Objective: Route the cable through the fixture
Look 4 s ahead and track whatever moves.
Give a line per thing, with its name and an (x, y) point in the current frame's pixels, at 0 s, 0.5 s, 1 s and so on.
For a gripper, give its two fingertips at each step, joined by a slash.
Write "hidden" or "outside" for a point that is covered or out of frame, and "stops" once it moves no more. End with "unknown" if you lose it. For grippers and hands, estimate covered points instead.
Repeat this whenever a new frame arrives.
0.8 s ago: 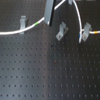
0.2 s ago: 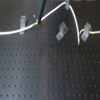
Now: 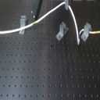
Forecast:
white cable with colored bands: (52, 11) (51, 12) (50, 13) (51, 14) (51, 14) (51, 18) (51, 20) stops
robot gripper: (67, 10)/(69, 7) (64, 13)/(66, 10) (61, 15)/(62, 13) (58, 17)/(60, 15) (55, 19)/(57, 16) (52, 23)/(54, 19) (51, 25)/(53, 21) (52, 26)/(55, 22) (54, 27)/(57, 24)

